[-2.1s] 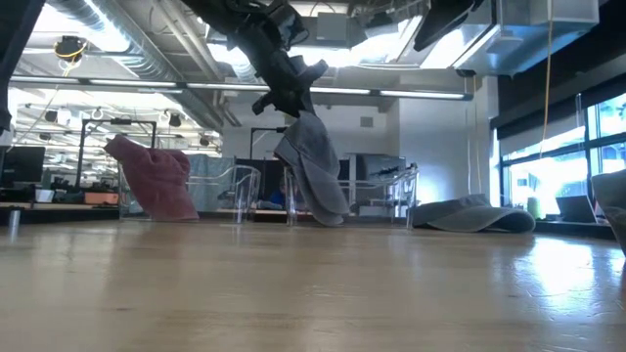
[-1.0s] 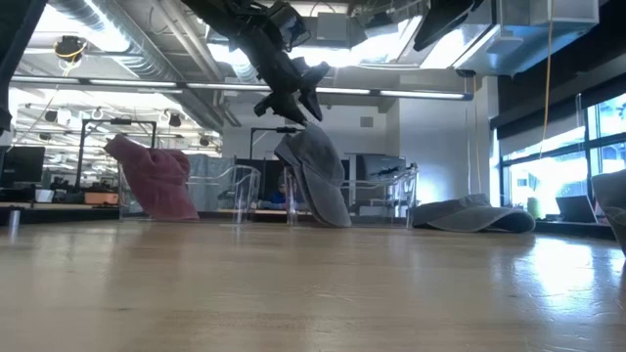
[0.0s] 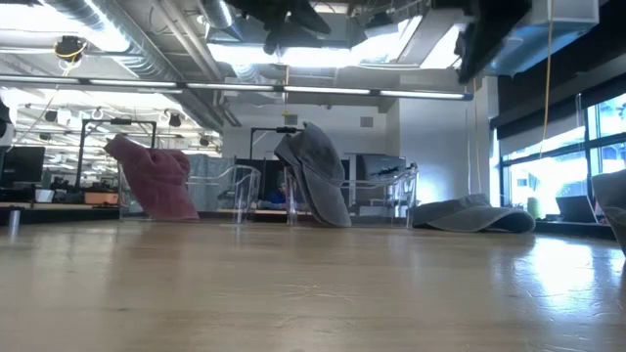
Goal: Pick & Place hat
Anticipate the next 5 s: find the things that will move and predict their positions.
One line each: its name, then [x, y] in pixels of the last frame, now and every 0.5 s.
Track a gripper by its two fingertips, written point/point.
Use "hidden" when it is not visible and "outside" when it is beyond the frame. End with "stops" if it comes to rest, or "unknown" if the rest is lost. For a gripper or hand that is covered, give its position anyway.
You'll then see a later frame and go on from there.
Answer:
gray baseball cap: [618, 209] [618, 209] [618, 209] [618, 209] [618, 210] [620, 215] [619, 219] [617, 222] [617, 221] [528, 183] [391, 94]
robot's left gripper: [323, 44]/[329, 32] [317, 62]/[323, 50] [316, 67]/[322, 55] [314, 69]/[320, 59] [313, 71]/[320, 61] [313, 72]/[319, 62] [311, 75]/[317, 66] [310, 78]/[316, 69] [310, 78]/[316, 68] [310, 76]/[316, 67] [287, 37]/[292, 26]
robot's right gripper: [470, 70]/[462, 84] [611, 124]/[583, 147] [617, 82]/[572, 111] outside/[620, 165] outside outside outside outside outside [478, 131]/[478, 132] [402, 21]/[403, 21]

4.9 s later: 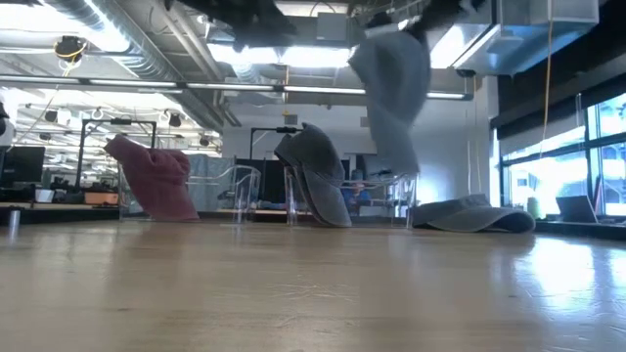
gray baseball cap: [393, 93] [383, 100] [358, 145] [345, 160] [345, 169] [346, 172] stops
robot's left gripper: [292, 44]/[298, 34] [283, 32]/[289, 21] [272, 57]/[279, 46] [270, 59]/[277, 49] [267, 62]/[275, 53] [267, 62]/[275, 53] [267, 62]/[275, 53] [267, 62]/[275, 53] [266, 62]/[274, 54] stops
robot's right gripper: [411, 35]/[413, 36] [388, 39]/[389, 39] [360, 94]/[360, 93] [341, 108]/[342, 107] [350, 118]/[351, 117] [347, 130]/[349, 126] [350, 107]/[357, 107] [414, 136]/[426, 138] [433, 196]/[446, 196] [439, 228]/[453, 225] [442, 237]/[450, 235]

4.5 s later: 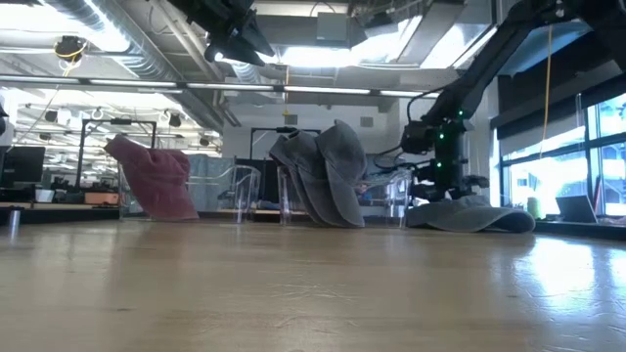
gray baseball cap: [468, 215] [474, 214] [479, 213] [451, 166] [408, 102] [379, 103] [366, 121] [365, 148] [372, 165] [375, 172] [375, 172]
robot's left gripper: [265, 64]/[273, 57] [265, 65]/[272, 57] [265, 65]/[272, 57] [265, 65]/[272, 57] [267, 62]/[275, 54] [266, 63]/[274, 55] [266, 63]/[274, 55] [261, 69]/[269, 62] [261, 69]/[269, 62] [255, 45]/[261, 36] [199, 46]/[201, 34]
robot's right gripper: [439, 228]/[453, 225] [442, 237]/[450, 235] [450, 226]/[450, 226] [442, 152]/[442, 152] [408, 38]/[408, 38] [381, 57]/[381, 57] [364, 78]/[364, 78] [363, 107]/[363, 107] [379, 134]/[380, 134] [387, 95]/[391, 98] [447, 106]/[449, 115]

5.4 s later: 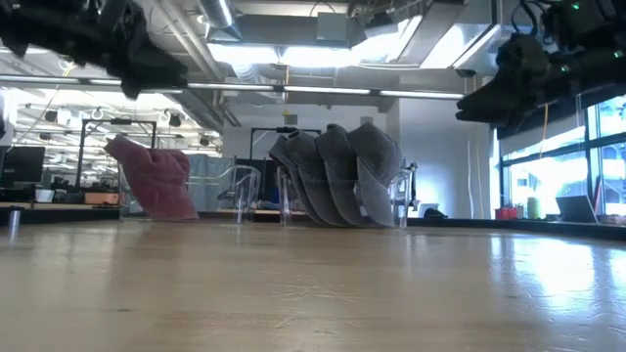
robot's left gripper: [189, 82]/[189, 70] [187, 97]/[184, 85] [176, 95]/[174, 83] [178, 96]/[178, 86] [177, 105]/[177, 96] stops
robot's right gripper: [455, 107]/[454, 117] [462, 108]/[459, 119] [465, 101]/[462, 112] [466, 97]/[462, 109] [472, 99]/[471, 109] [475, 98]/[475, 109] [475, 109]/[475, 119] stops

